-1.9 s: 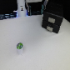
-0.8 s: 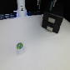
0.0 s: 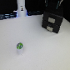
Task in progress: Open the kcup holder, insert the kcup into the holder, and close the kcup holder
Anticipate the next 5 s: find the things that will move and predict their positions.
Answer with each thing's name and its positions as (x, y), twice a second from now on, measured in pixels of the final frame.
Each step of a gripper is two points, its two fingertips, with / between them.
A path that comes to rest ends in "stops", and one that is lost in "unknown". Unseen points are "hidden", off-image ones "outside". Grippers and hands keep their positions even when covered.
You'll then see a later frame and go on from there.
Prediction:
black k-cup holder drawer with silver handle: (53, 19) (53, 19) (53, 19) (53, 19) (53, 19) (53, 19) (53, 19) (53, 19) (53, 19) (52, 20) (52, 21)
robot gripper: (46, 6)/(57, 9) (49, 9)/(58, 12) (49, 15)/(58, 18) (49, 15)/(58, 18) (49, 16)/(57, 19) (48, 17)/(57, 20) (47, 19)/(56, 22) (47, 20)/(55, 23) (47, 20)/(55, 23) (48, 21)/(55, 23) (47, 24)/(55, 26)

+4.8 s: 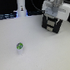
black k-cup holder drawer with silver handle: (52, 20) (52, 22) (51, 24) (50, 26) stops
robot gripper: (47, 22)/(55, 25) (46, 25)/(54, 28) (45, 29)/(53, 33) (44, 33)/(53, 36) (42, 33)/(53, 38) (39, 33)/(49, 41) (35, 34)/(43, 44) (31, 34)/(36, 46) (27, 35)/(30, 49) (23, 39)/(23, 52) (19, 44)/(18, 57)

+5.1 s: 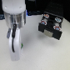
white k-cup with green lid: (20, 48) (20, 48) (20, 48) (20, 48) (20, 48) (20, 48) (21, 45) (26, 34) (32, 23) (40, 15) (46, 12)
robot gripper: (18, 45)/(17, 58) (19, 46)/(19, 58) (20, 43)/(19, 55) (20, 43)/(20, 54) (20, 45)/(20, 54) (20, 45)/(20, 51) (21, 42)/(21, 48) (25, 30)/(26, 36) (31, 18)/(34, 24) (39, 10)/(43, 14) (44, 7)/(50, 10)

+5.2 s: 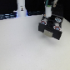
white k-cup with green lid: (48, 11) (52, 12) (53, 14) (52, 17) (52, 17) (52, 17) (52, 18) (51, 20) (51, 21) (51, 23) (51, 23)
robot gripper: (46, 6)/(52, 9) (49, 7)/(55, 9) (51, 10)/(56, 12) (50, 12)/(55, 15) (50, 13)/(55, 15) (50, 13)/(55, 15) (50, 14)/(55, 17) (49, 16)/(55, 18) (49, 17)/(55, 20) (49, 19)/(55, 21) (49, 18)/(57, 21)

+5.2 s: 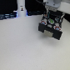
black k-cup holder drawer with silver handle: (50, 26) (50, 26) (50, 26) (50, 26) (50, 26) (50, 26) (51, 25) (51, 23) (52, 21) (52, 20) (53, 19)
robot gripper: (48, 18)/(59, 21) (46, 18)/(57, 21) (43, 21)/(55, 24) (41, 27)/(53, 32) (42, 33)/(55, 37) (43, 36)/(54, 37) (45, 37)/(55, 36) (49, 35)/(58, 33) (52, 31)/(59, 28) (53, 26)/(60, 24) (54, 22)/(61, 20)

